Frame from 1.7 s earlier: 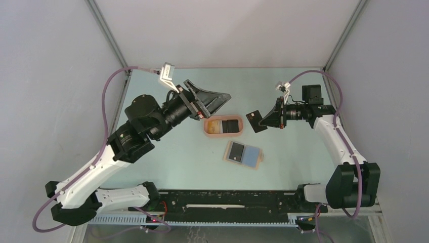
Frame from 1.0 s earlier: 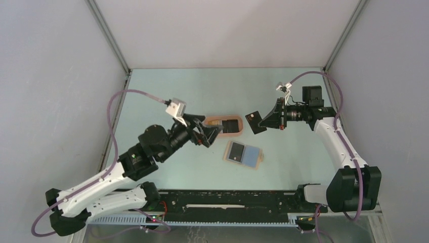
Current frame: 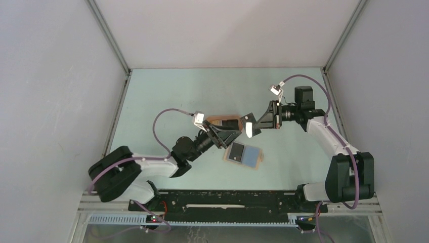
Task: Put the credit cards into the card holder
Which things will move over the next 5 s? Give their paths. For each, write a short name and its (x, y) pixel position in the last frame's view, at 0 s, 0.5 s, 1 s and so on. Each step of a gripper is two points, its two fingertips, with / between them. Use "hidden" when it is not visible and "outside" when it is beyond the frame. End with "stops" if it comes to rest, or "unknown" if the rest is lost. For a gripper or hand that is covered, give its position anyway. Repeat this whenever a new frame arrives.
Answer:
black credit card: (251, 125) (250, 127) (244, 129) (235, 134) (229, 148) (234, 151) (238, 147) (241, 144) (240, 141) (241, 146) (241, 146)
robot's left gripper: (234, 127)/(240, 130) (243, 118)/(244, 119) (244, 121)/(244, 121) (231, 129)/(231, 129) (227, 144)/(227, 144) (233, 145)/(233, 145) (240, 141)/(240, 141) (240, 138)/(240, 138) (238, 137)/(238, 137) (239, 144)/(239, 144) (238, 142)/(238, 142)
robot's right gripper: (252, 127)/(252, 127) (251, 128)/(251, 128) (251, 129)/(251, 129) (258, 138)/(258, 129) (258, 176)/(253, 166) (254, 169)/(251, 164) (257, 165)/(256, 163) (260, 164)/(257, 157) (255, 160)/(253, 156) stops

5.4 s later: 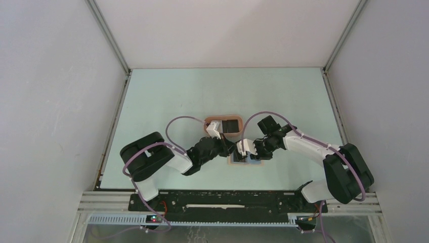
black credit card: (242, 150) (243, 151) (244, 152) (245, 153) (247, 155) (249, 156) stops
robot's left gripper: (238, 144)/(238, 144) (238, 145)/(238, 145) (240, 145)/(240, 145) (240, 146)/(240, 146) (243, 148)/(243, 148) (244, 149)/(244, 149) stops

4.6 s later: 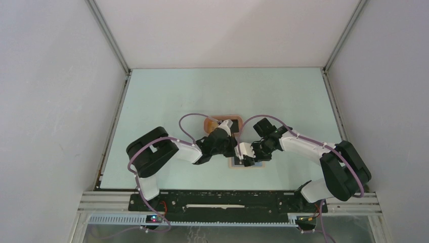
robot's left gripper: (245, 152)/(245, 152) (246, 152)/(246, 152) (247, 152)/(247, 152) (247, 152)/(248, 152) (247, 152)/(248, 152) (247, 153)/(249, 152) (247, 153)/(249, 153) (245, 154)/(248, 154) (240, 150)/(243, 152) (233, 139)/(237, 143) (220, 136)/(233, 145)
robot's right gripper: (257, 161)/(256, 158) (257, 161)/(256, 158) (255, 159)/(253, 155) (240, 162)/(240, 162) (241, 159)/(241, 159) (243, 158)/(243, 158) (248, 158)/(248, 158) (253, 158)/(253, 157) (254, 153)/(254, 149) (258, 153)/(260, 147) (254, 157)/(256, 153)

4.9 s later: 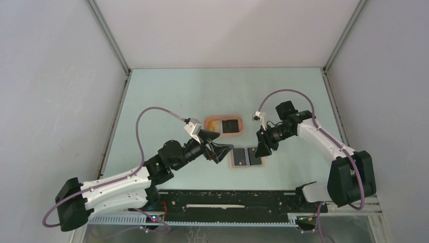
robot's left gripper: (220, 134)/(232, 145) (227, 141)/(238, 147) (231, 146)/(241, 150) (235, 149)/(243, 153) (235, 149)/(244, 153) (236, 149)/(244, 153) (236, 149)/(244, 153) (236, 149)/(244, 153) (237, 150)/(244, 154) (241, 148)/(248, 151) (242, 149)/(250, 152)

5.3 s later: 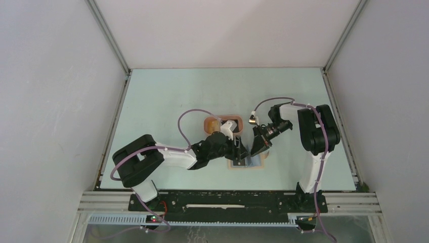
robot's left gripper: (241, 151)/(249, 153) (241, 151)/(249, 153) (241, 150)/(249, 151) (240, 149)/(247, 150) (237, 149)/(244, 150) (233, 149)/(239, 150) (224, 121)/(236, 128) (208, 98)/(224, 102) (198, 105)/(212, 103) (197, 114)/(209, 107) (195, 121)/(204, 114)
robot's right gripper: (250, 155)/(251, 155) (250, 156)/(251, 156) (250, 156)/(251, 156) (249, 157)/(250, 157) (253, 153)/(254, 153) (258, 147)/(259, 145) (256, 143)/(259, 130) (241, 123)/(245, 114) (226, 116)/(232, 114) (215, 116)/(222, 117) (215, 122)/(222, 123)

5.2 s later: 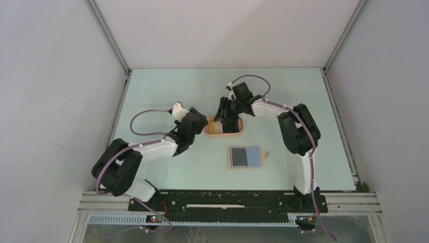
robot's left gripper: (195, 123)/(204, 116) (197, 123)/(203, 118) (201, 124)/(206, 121) (203, 125)/(206, 123) (203, 125)/(206, 123) (203, 125)/(206, 123) (202, 124)/(205, 123) (205, 125)/(207, 124) stops
robot's right gripper: (215, 121)/(221, 122) (215, 123)/(221, 124) (214, 124)/(220, 125) (213, 124)/(219, 125) (213, 122)/(217, 124) (212, 121)/(216, 123) (212, 123)/(216, 124) (208, 124)/(212, 126) (211, 126)/(215, 128) stops

